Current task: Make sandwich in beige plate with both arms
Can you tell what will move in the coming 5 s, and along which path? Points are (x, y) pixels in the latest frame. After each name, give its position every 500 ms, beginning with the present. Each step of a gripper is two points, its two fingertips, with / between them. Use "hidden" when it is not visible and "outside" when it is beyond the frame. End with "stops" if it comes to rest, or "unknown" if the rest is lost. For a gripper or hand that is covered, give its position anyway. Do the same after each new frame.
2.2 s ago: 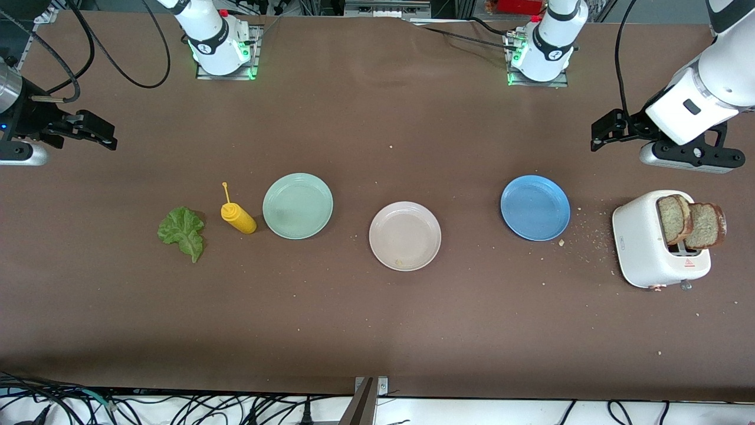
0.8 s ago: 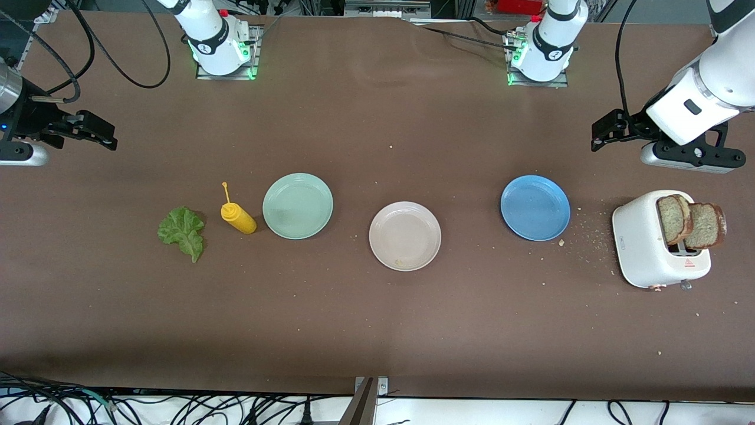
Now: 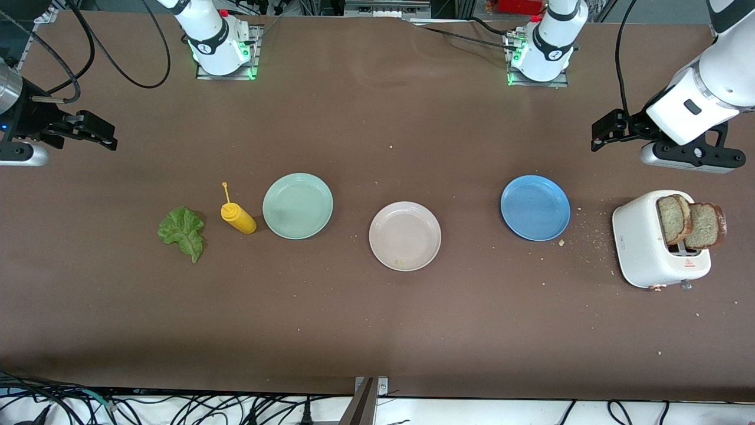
robot's left gripper: (594, 146)/(641, 153) (594, 146)/(641, 153) (594, 146)/(641, 153) (594, 146)/(641, 153) (594, 146)/(641, 153) (594, 146)/(641, 153) (594, 146)/(641, 152) (602, 151)/(648, 156) (639, 197)/(685, 197) (657, 238)/(703, 238) (659, 255)/(702, 255)

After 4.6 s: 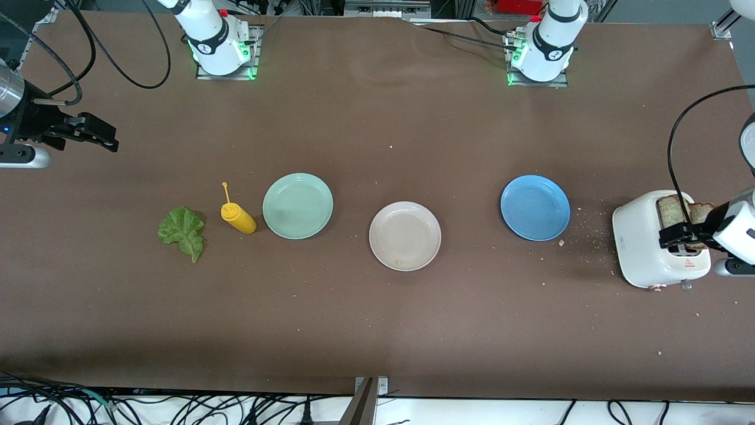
bread slice: (670, 222) (670, 222) (670, 222) (670, 222) (671, 221) (677, 220) (680, 221) (661, 227) (606, 229) (529, 223) (451, 216)
robot's left gripper: (662, 244)/(707, 244) (658, 257)/(701, 257) (662, 251)/(705, 251) (656, 228)/(696, 227) (665, 218)/(682, 218) (685, 211)/(689, 211) (698, 204)/(702, 204) (674, 212)/(679, 212) (612, 220)/(616, 221) (519, 208)/(522, 209) (452, 208)/(454, 209)

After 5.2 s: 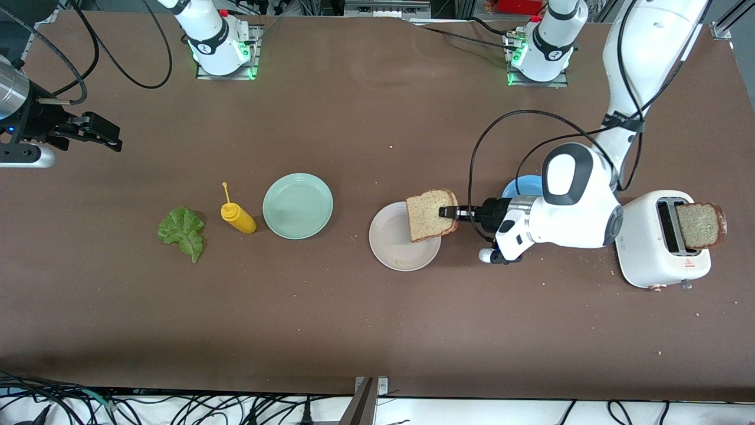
bread slice: (431, 216) (420, 223) (411, 231) (412, 237) stops
robot's left gripper: (439, 211)/(442, 211) (426, 220)/(427, 221) (419, 228)/(420, 228) (417, 229)/(424, 232) (411, 225)/(427, 235) (422, 227)/(445, 240) (443, 225)/(471, 241) (492, 218)/(527, 234) (567, 207)/(612, 217) (609, 205)/(657, 212) (614, 205)/(662, 210)
robot's right gripper: (69, 146)/(117, 147) (69, 146)/(118, 147) (70, 146)/(118, 148) (70, 146)/(118, 148) (73, 149)/(121, 150) (76, 150)/(123, 151) (93, 156)/(138, 152) (116, 174)/(152, 155) (135, 195)/(155, 166) (170, 212)/(177, 178) (198, 226)/(195, 192)

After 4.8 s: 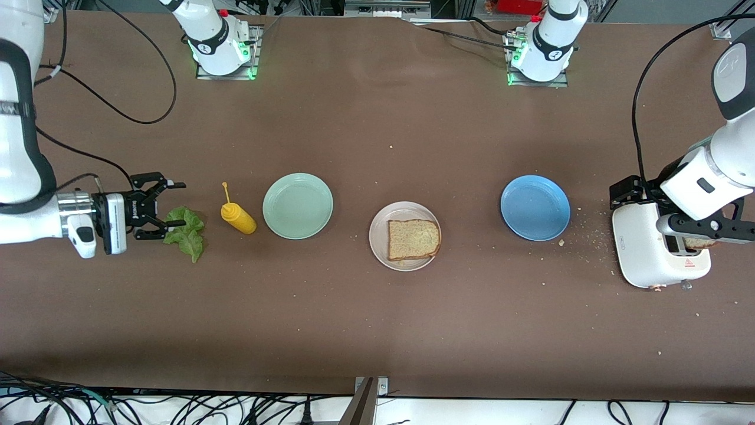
yellow mustard bottle: (238, 217) (238, 217) (238, 217) (238, 217) (238, 217) (239, 215) (238, 226) (251, 230) (278, 218) (305, 205) (332, 192)
robot's right gripper: (185, 221)/(185, 186) (212, 229)/(207, 196) (219, 237)/(213, 205) (231, 239)/(225, 208) (241, 233)/(233, 202) (244, 224)/(240, 209) (242, 228)/(241, 224) (253, 233)/(253, 231) (279, 213)/(279, 212) (323, 196)/(323, 195) (334, 196)/(334, 195)

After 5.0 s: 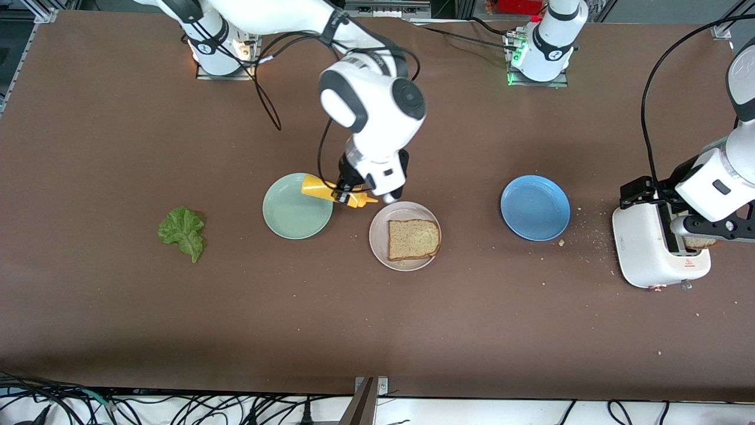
yellow mustard bottle: (334, 191) (344, 192) (353, 192) (355, 196) (360, 197) (360, 197) (345, 201) (339, 212) (301, 225) (259, 221) (240, 217)
robot's left gripper: (623, 204)/(670, 208) (623, 204)/(670, 208) (622, 203)/(670, 207) (620, 199)/(667, 204) (617, 198)/(664, 203) (616, 198)/(663, 203) (616, 198)/(663, 203) (616, 198)/(663, 203) (617, 198)/(663, 203) (616, 198)/(663, 203) (608, 200)/(654, 206)
robot's right gripper: (335, 196)/(335, 195) (350, 192)/(350, 191) (355, 198)/(355, 197) (358, 201)/(358, 200) (364, 204)/(363, 203) (362, 202)/(362, 201) (348, 205)/(348, 204) (336, 211)/(336, 210) (307, 226)/(307, 225) (264, 224)/(264, 222) (244, 218)/(244, 217)

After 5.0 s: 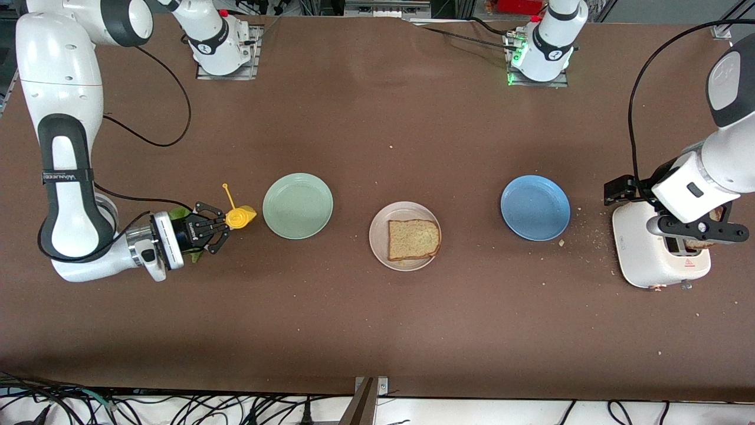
robot's left gripper: (607, 200)/(653, 206) (604, 210)/(650, 216) (608, 211)/(653, 217) (608, 213)/(654, 218) (609, 214)/(655, 219) (611, 219)/(657, 224) (616, 220)/(662, 225) (618, 221)/(664, 225) stops
robot's right gripper: (244, 218)/(244, 216) (237, 215)/(237, 214) (240, 215)/(240, 214) (244, 216)/(244, 215) (245, 226)/(238, 206) (210, 242)/(201, 211) (157, 251)/(160, 217) (126, 250)/(150, 223) (138, 244)/(171, 235) (156, 235)/(189, 234) (162, 237)/(195, 235)

